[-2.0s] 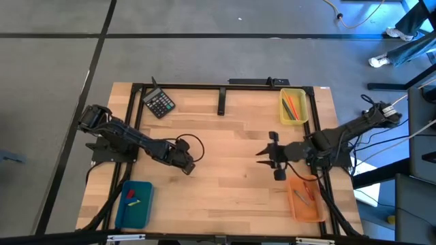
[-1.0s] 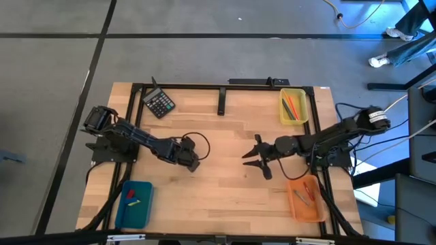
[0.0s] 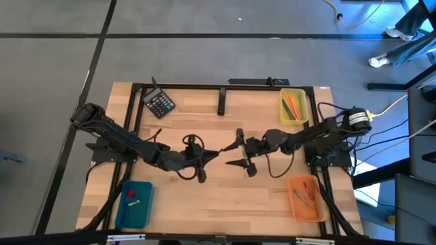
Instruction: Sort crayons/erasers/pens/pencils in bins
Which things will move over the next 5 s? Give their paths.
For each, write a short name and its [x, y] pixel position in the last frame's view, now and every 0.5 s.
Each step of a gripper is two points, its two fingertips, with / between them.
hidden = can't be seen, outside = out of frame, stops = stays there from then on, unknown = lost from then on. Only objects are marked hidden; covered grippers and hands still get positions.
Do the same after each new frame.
dark pen: [215, 154] [215, 158] [215, 159] [216, 159] [216, 159] hidden hidden hidden hidden [302, 202] [299, 205]
robot's left gripper: [218, 153]/[218, 154] [219, 158]/[219, 159] [219, 159]/[219, 160] [219, 159]/[219, 160] [217, 156]/[218, 160] [210, 149]/[212, 156] [198, 140]/[200, 147] [197, 138]/[199, 145] [197, 138]/[199, 145] [199, 140]/[200, 147] [208, 130]/[208, 137]
robot's right gripper: [226, 163]/[223, 151] [218, 162]/[216, 155] [219, 163]/[217, 157] [219, 162]/[217, 158] [217, 158]/[216, 156] [225, 149]/[225, 148] [259, 167]/[259, 166] [292, 195]/[293, 194] [305, 195]/[306, 194] [306, 189]/[309, 186] [273, 150]/[275, 146]

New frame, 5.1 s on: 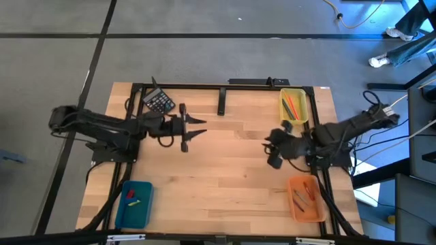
robot's left gripper: [207, 124]/[207, 131] [184, 115]/[185, 123] [162, 112]/[163, 119] [157, 114]/[158, 121] [165, 120]/[166, 127] [167, 119]/[168, 125] [171, 124]/[171, 125] [172, 127]/[172, 128] [174, 133]/[174, 133] stops
robot's right gripper: [265, 145]/[267, 140] [241, 129]/[241, 123] [266, 113]/[267, 107] [269, 119]/[270, 115] [273, 128]/[273, 124] [270, 135]/[270, 132] [269, 140]/[269, 139] [272, 139]/[272, 139] [276, 152]/[276, 151] [279, 156]/[279, 156] [280, 153]/[280, 153]

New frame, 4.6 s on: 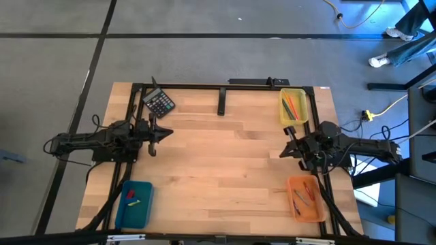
robot's left gripper: [174, 132]/[174, 132] [173, 129]/[173, 130] [172, 122]/[172, 122] [171, 121]/[171, 121] [171, 122]/[172, 122] [171, 124]/[171, 124] [166, 113]/[166, 113] [165, 117]/[165, 118] [171, 122]/[171, 122] stops
robot's right gripper: [280, 157]/[280, 156] [279, 149]/[279, 148] [274, 141]/[274, 141] [286, 150]/[286, 150] [286, 156]/[286, 156] [286, 154]/[286, 154] [279, 136]/[278, 135] [288, 144]/[288, 143] stops

